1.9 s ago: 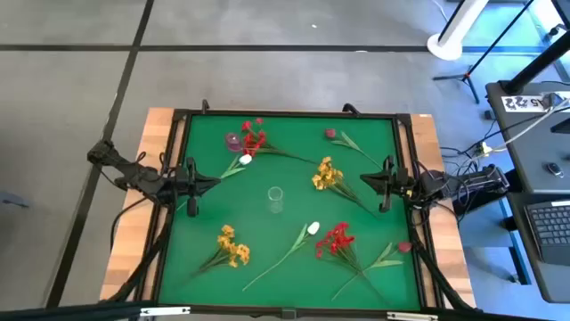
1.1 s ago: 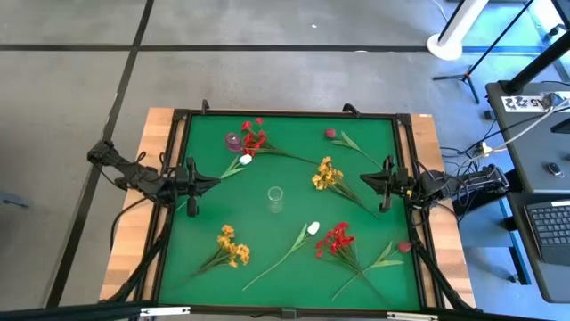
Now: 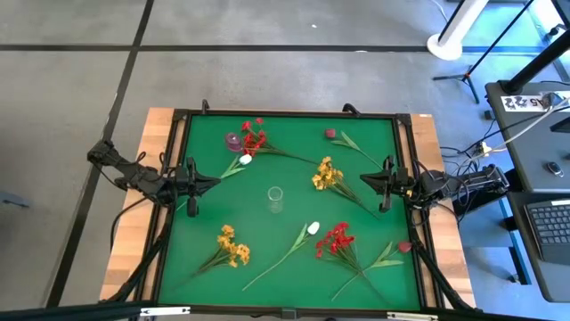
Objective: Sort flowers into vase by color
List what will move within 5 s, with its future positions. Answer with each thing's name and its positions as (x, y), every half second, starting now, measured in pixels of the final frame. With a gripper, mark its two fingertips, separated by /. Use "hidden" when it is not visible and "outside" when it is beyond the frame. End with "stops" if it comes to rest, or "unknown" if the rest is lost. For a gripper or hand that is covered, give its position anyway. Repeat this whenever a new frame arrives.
yellow flower bunch: (335, 181) (335, 181) (335, 181) (335, 181) (335, 181) (335, 181) (335, 181) (335, 181) (335, 181) (335, 181) (322, 169)
robot's right gripper: (360, 178)/(360, 177) (360, 178)/(360, 177) (360, 178)/(360, 177) (360, 178)/(360, 177) (360, 178)/(360, 177) (360, 178)/(360, 177) (366, 168)/(366, 167) (359, 188)/(359, 187) (356, 202)/(357, 197) (353, 204)/(359, 194) (343, 192)/(344, 192)

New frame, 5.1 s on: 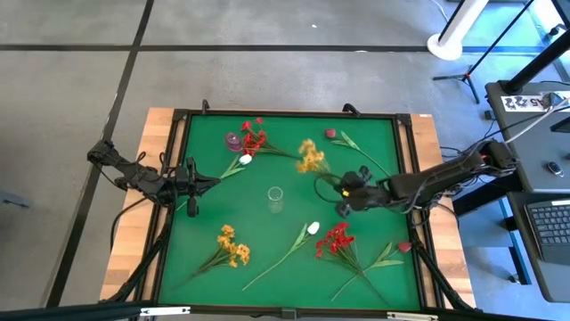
yellow flower bunch: (319, 166) (301, 185) (287, 178) (274, 171) (263, 167) (266, 177) stops
red flower bunch: (345, 251) (345, 251) (345, 251) (345, 251) (345, 251) (345, 251) (345, 251) (345, 251) (343, 243) (342, 235) (340, 226)
robot's right gripper: (334, 188)/(334, 187) (301, 203)/(301, 202) (278, 182)/(279, 181) (270, 178)/(271, 176) (269, 185)/(270, 177) (292, 187)/(295, 168) (337, 232)/(337, 217) (355, 267)/(358, 257) (356, 268)/(360, 258) (355, 262)/(356, 260) (351, 240)/(351, 240)

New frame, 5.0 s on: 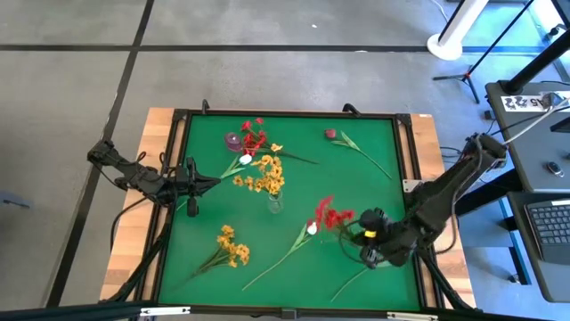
red flower bunch: (340, 226) (341, 187) (334, 156) (314, 98) (299, 83) (299, 85) (294, 87) (295, 87) (301, 86) (269, 80) (237, 75)
robot's left gripper: (220, 182)/(220, 182) (220, 182)/(220, 182) (211, 169)/(211, 169) (197, 156)/(197, 156) (249, 139)/(249, 139) (287, 132)/(288, 139) (290, 123)/(291, 132) (294, 124)/(296, 130) (293, 127)/(293, 127) (279, 119)/(279, 119) (250, 113)/(250, 113)
robot's right gripper: (351, 240)/(351, 240) (349, 202)/(349, 201) (337, 168)/(337, 168) (313, 117)/(313, 117) (295, 106)/(295, 106) (295, 108)/(295, 108) (294, 111)/(294, 111) (294, 112)/(294, 112) (294, 112)/(294, 111) (300, 115)/(300, 105) (316, 132)/(316, 114)

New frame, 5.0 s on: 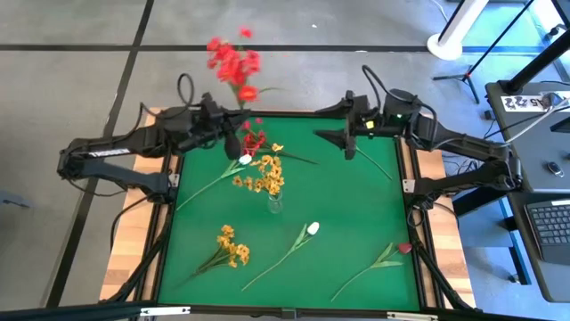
red flower bunch: (237, 75) (212, 87) (216, 85) (221, 84) (220, 88) (219, 93) (216, 96) (212, 98) (211, 99) (215, 103) (209, 113)
robot's left gripper: (250, 113)/(250, 113) (230, 117)/(231, 117) (233, 112)/(234, 113) (233, 114)/(233, 114) (233, 118)/(233, 118) (239, 123)/(239, 123) (229, 126)/(229, 126) (229, 126)/(229, 126) (231, 127)/(231, 127) (231, 128)/(232, 129) (229, 131)/(236, 136)
robot's right gripper: (316, 132)/(316, 114) (318, 143)/(321, 131) (320, 141)/(323, 131) (320, 144)/(323, 134) (320, 146)/(323, 135) (320, 146)/(323, 135) (315, 147)/(319, 136) stops

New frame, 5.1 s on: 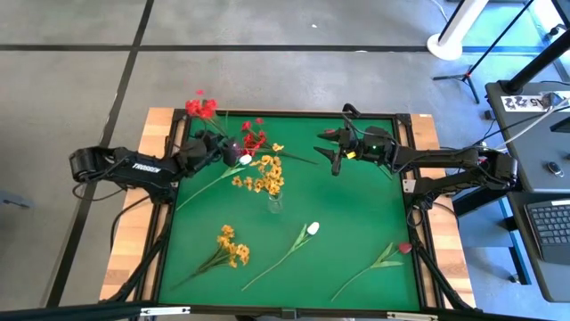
red flower bunch: (264, 144) (264, 144) (264, 144) (264, 144) (264, 144) (264, 144) (264, 144) (267, 136) (270, 105) (264, 100) (254, 115)
robot's left gripper: (229, 134)/(236, 138) (225, 134)/(233, 140) (214, 141)/(223, 146) (225, 157)/(232, 163) (226, 172)/(230, 180) (225, 179)/(229, 188) (228, 184)/(232, 192) (229, 185)/(233, 193) (226, 174)/(232, 182) (232, 148)/(236, 160) (283, 141)/(288, 152)
robot's right gripper: (314, 147)/(317, 136) (314, 147)/(317, 137) (314, 147)/(318, 136) (312, 148)/(316, 137) (303, 151)/(306, 141) (288, 156)/(290, 146) (293, 160)/(295, 154) (297, 152)/(297, 152) (307, 119)/(307, 119) (297, 137)/(297, 137) (288, 149)/(288, 149)

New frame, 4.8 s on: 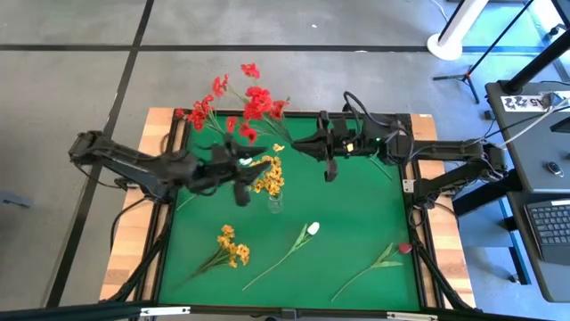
red flower bunch: (206, 117) (206, 117) (206, 117) (206, 117) (206, 117) (209, 116) (213, 116) stops
red flower bunch: (257, 111) (250, 120) (234, 127) (205, 133) (202, 121) (216, 118) (222, 118) (226, 118) (229, 118) (226, 112) (222, 106)
robot's left gripper: (268, 149)/(272, 161) (285, 132)/(290, 143) (278, 140)/(278, 140) (230, 129)/(230, 129) (219, 127)/(219, 127) (231, 131)/(231, 131) (231, 126)/(231, 126) (239, 135)/(239, 135) (243, 133)/(243, 133) (236, 125)/(237, 125) (230, 128)/(238, 132)
robot's right gripper: (292, 144)/(292, 144) (287, 153)/(287, 152) (287, 152)/(287, 149) (311, 143)/(313, 126) (319, 144)/(324, 133) (318, 152)/(321, 142) stops

